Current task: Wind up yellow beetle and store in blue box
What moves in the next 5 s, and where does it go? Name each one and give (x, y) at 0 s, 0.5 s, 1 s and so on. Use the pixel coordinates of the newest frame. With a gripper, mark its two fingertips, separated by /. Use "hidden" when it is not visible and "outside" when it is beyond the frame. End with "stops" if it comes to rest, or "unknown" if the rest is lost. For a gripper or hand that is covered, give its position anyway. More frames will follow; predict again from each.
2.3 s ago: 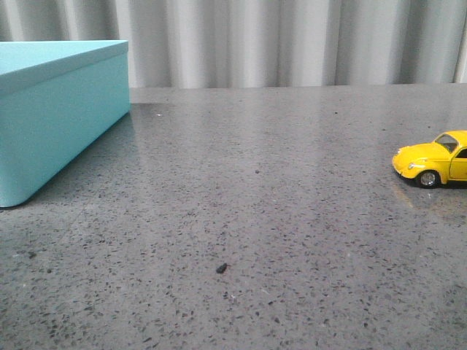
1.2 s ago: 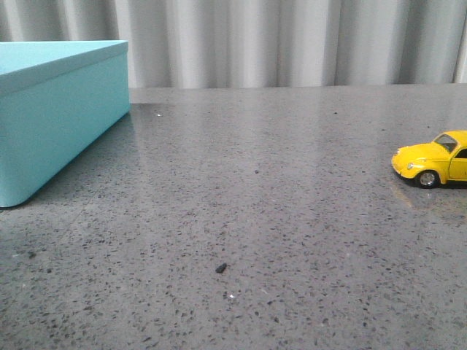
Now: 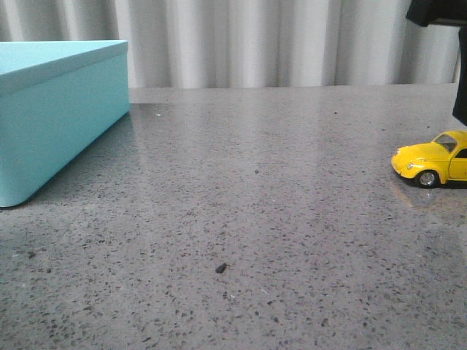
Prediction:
yellow toy beetle car: (438, 160) (434, 159) (431, 158) (434, 159) (453, 161) (463, 157) (366, 155) (150, 151) (128, 151) stops
left gripper: outside outside outside outside outside outside outside outside outside (83, 85)/(74, 39) (113, 98)/(113, 56)
right gripper: (466, 125)/(461, 120) (462, 132)/(456, 127) (458, 138)/(451, 133) (457, 138)/(450, 133) outside outside outside outside outside outside outside

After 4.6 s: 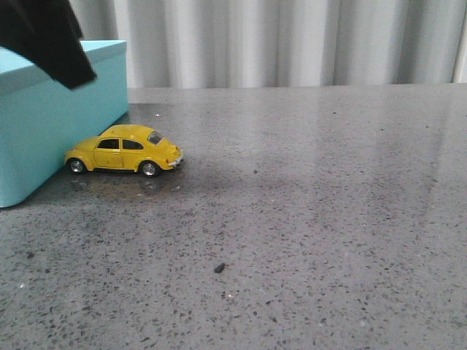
yellow toy beetle car: (124, 151) (124, 151) (125, 151) (128, 151) (136, 133) (149, 54) hidden (1, 44) hidden hidden hidden
left gripper: (83, 85)/(74, 39) (120, 102)/(123, 60) (134, 130)/(144, 90) (134, 160)/(148, 125) (145, 153)/(153, 127) (157, 70)/(161, 45) outside outside outside outside outside

